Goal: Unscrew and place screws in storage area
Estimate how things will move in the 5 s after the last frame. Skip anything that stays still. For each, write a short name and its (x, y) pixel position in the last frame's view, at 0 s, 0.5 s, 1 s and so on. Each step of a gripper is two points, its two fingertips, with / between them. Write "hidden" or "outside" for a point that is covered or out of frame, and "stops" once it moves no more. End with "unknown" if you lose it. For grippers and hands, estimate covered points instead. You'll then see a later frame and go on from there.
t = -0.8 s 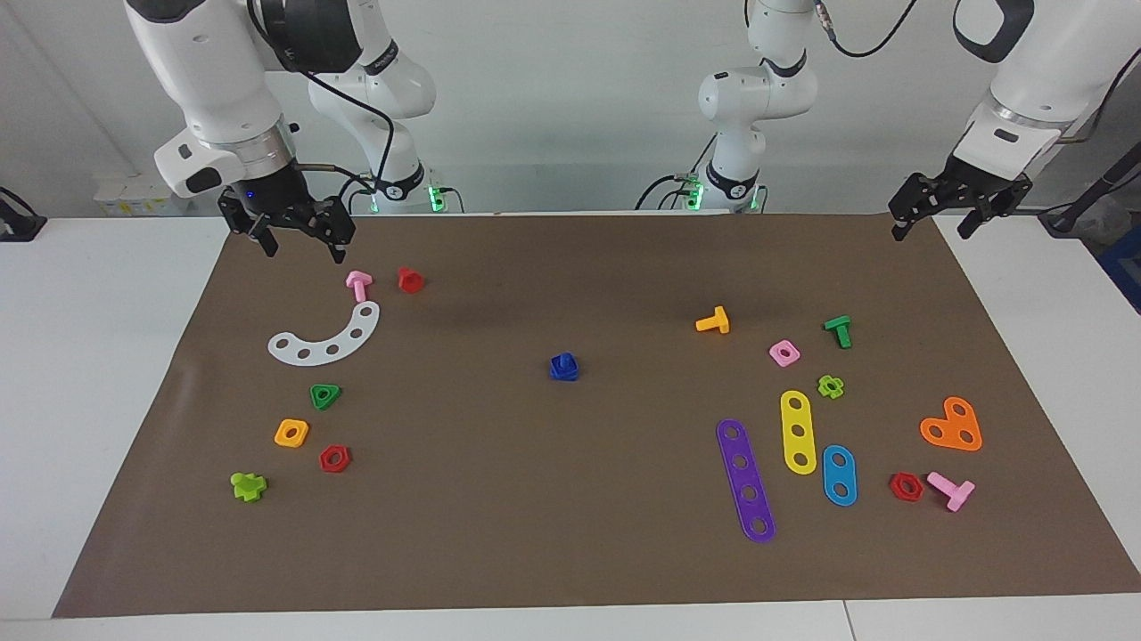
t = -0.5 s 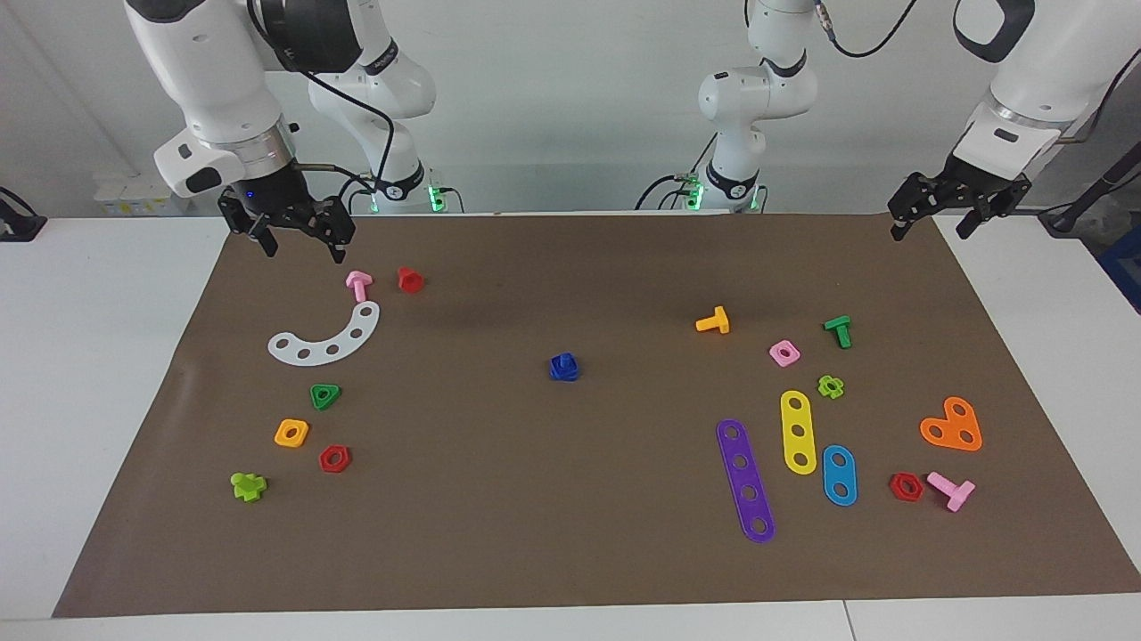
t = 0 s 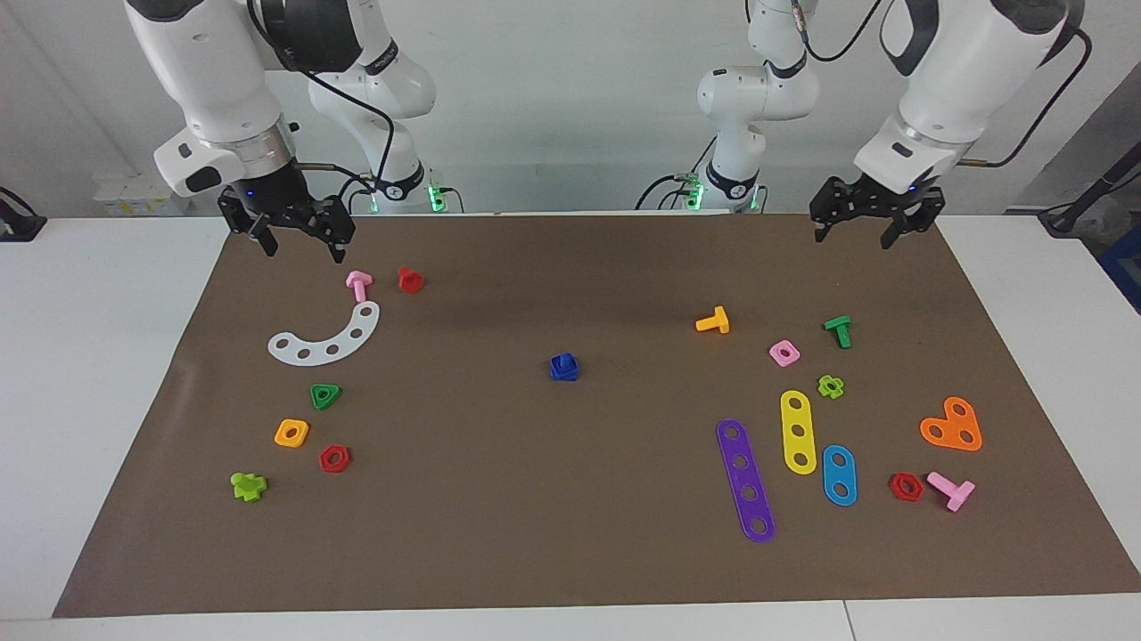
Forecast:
blue square nut: (563, 365) (563, 365) (563, 365) (563, 365) (563, 365) (563, 365) (565, 364) (568, 362) (593, 363) (686, 374) (738, 378)
robot's left gripper: (822, 237)/(883, 243) (690, 290)/(745, 290) (585, 335)/(631, 326) (547, 368)/(586, 354) (546, 370)/(581, 356) (545, 367)/(575, 356) (550, 368)/(570, 361) (551, 370)/(571, 362) (579, 364)/(600, 354) (685, 379)/(709, 373) (727, 377)/(750, 377)
robot's right gripper: (275, 251)/(337, 257) (275, 250)/(337, 257) (275, 250)/(337, 257) (275, 251)/(337, 257) (275, 251)/(337, 257) (275, 251)/(337, 257) (275, 251)/(337, 257) (275, 250)/(337, 257) (281, 258)/(344, 263) (373, 297)/(432, 299) (500, 339)/(547, 340)

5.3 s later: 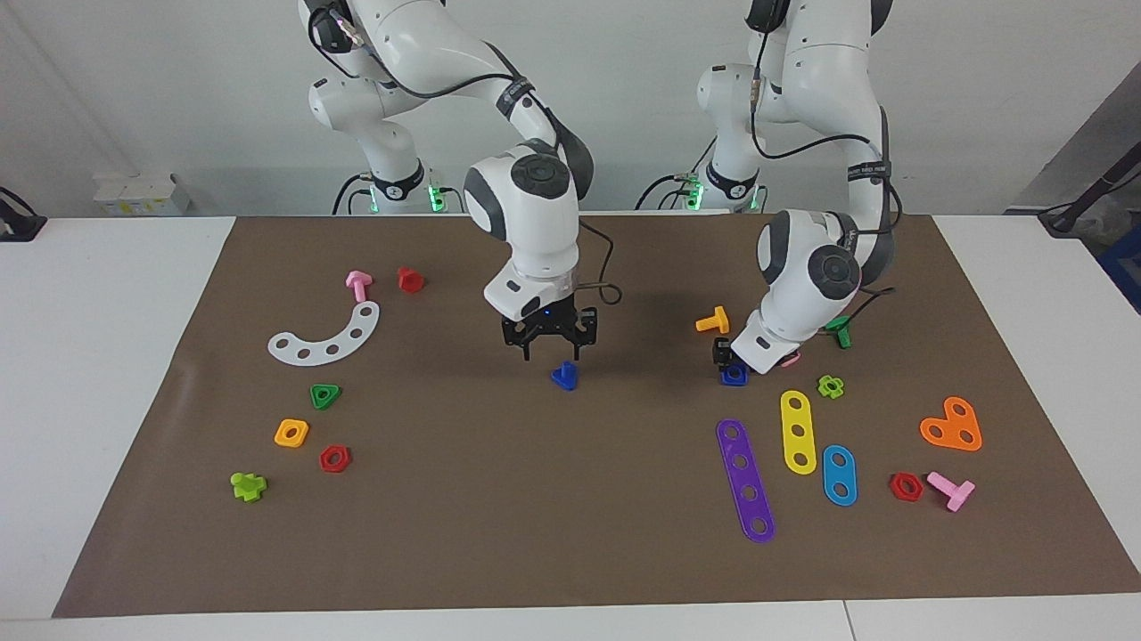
blue triangular-head screw: (565, 376) (565, 376) (565, 376) (549, 373) (497, 376) (428, 386) (388, 394) stops
robot's left gripper: (721, 367)/(749, 367) (749, 357)/(795, 356) (832, 325)/(879, 323) (869, 264)/(924, 261) (879, 226)/(938, 225) (868, 224)/(925, 224) (868, 224)/(926, 223) (867, 230)/(925, 229) stops
robot's right gripper: (528, 357)/(574, 357) (548, 367)/(585, 365) (551, 370)/(578, 369) (558, 369)/(567, 369) (477, 355)/(487, 356) (393, 378)/(403, 380) (377, 387)/(391, 389) (342, 370)/(393, 380) (295, 307)/(354, 316) (271, 250)/(336, 257) (270, 247)/(335, 252)

